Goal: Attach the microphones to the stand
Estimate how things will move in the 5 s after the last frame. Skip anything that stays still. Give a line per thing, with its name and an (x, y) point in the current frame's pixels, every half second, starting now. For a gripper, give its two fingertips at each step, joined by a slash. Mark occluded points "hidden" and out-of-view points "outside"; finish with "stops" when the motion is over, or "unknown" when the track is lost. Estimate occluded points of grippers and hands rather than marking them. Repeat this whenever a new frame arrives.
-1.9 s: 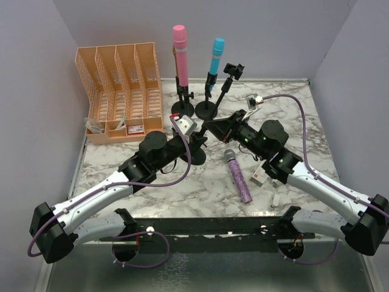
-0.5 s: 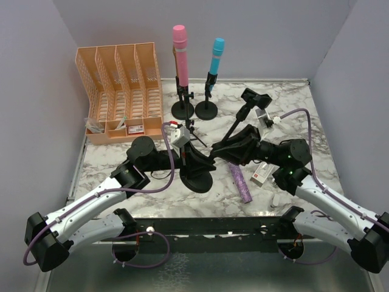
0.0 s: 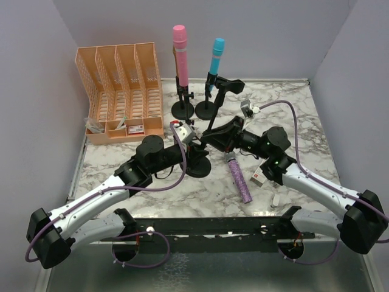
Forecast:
black round-base microphone stand: (209, 130) (201, 129) (200, 133) (202, 135) (203, 146) (195, 154) (192, 158) stops
robot's left gripper: (206, 148)/(207, 149) (196, 144)/(198, 146) (198, 149)/(199, 150) (199, 152)/(200, 153) (187, 143)/(198, 152) (170, 137)/(187, 149) (172, 137)/(189, 149) (175, 124)/(193, 141) (181, 120)/(199, 140) (189, 121)/(205, 140) (188, 124)/(200, 145)
robot's right gripper: (202, 134)/(203, 133) (201, 128)/(206, 127) (208, 111)/(217, 110) (204, 108)/(206, 108) (197, 127)/(199, 125) (186, 138)/(188, 135) (179, 148)/(180, 144) (182, 158)/(186, 146) (190, 152)/(197, 142) (200, 153)/(211, 148) (206, 150)/(218, 147)

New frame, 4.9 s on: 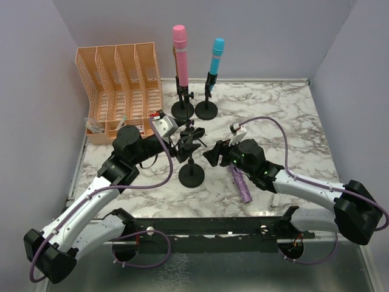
purple glitter microphone: (238, 176) (238, 176) (238, 176) (238, 176) (238, 176) (235, 170) (230, 128) (216, 119) (207, 122) (205, 124) (205, 126)
robot's left gripper: (187, 122)/(200, 143) (190, 124)/(199, 142) (192, 132)/(195, 139) (193, 134)/(195, 139) stops
robot's right gripper: (205, 152)/(216, 149) (214, 147)/(227, 146) (218, 146)/(231, 147) (222, 151)/(237, 151) (225, 164)/(239, 162) (230, 160)/(236, 159) (227, 112)/(234, 110) (212, 109)/(218, 104) (204, 117)/(207, 111) (202, 122)/(204, 115) (201, 123)/(203, 116)

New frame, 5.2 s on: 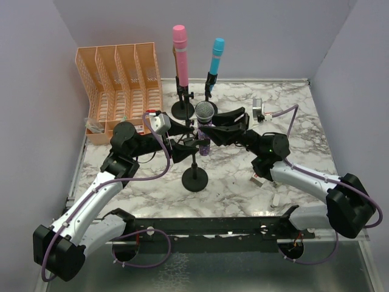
purple glitter microphone: (205, 127) (207, 127) (206, 126) (207, 130) (209, 129) (211, 127) (212, 126) (214, 124) stops
robot's left gripper: (193, 130)/(199, 147) (190, 128)/(198, 147) (192, 136)/(194, 142) (192, 136)/(195, 143) (193, 136)/(195, 143) (194, 136)/(196, 143) (196, 137)/(198, 144) (196, 134)/(199, 146) (191, 125)/(199, 145) (176, 115)/(190, 133) (152, 131)/(170, 136)
robot's right gripper: (201, 124)/(203, 115) (201, 125)/(207, 112) (197, 128)/(202, 117) (199, 128)/(202, 120) (202, 126)/(205, 118) (203, 124)/(207, 116) (204, 124)/(207, 114) (206, 122)/(209, 113) (208, 123)/(214, 108) (221, 125)/(230, 111) (232, 145)/(243, 142)

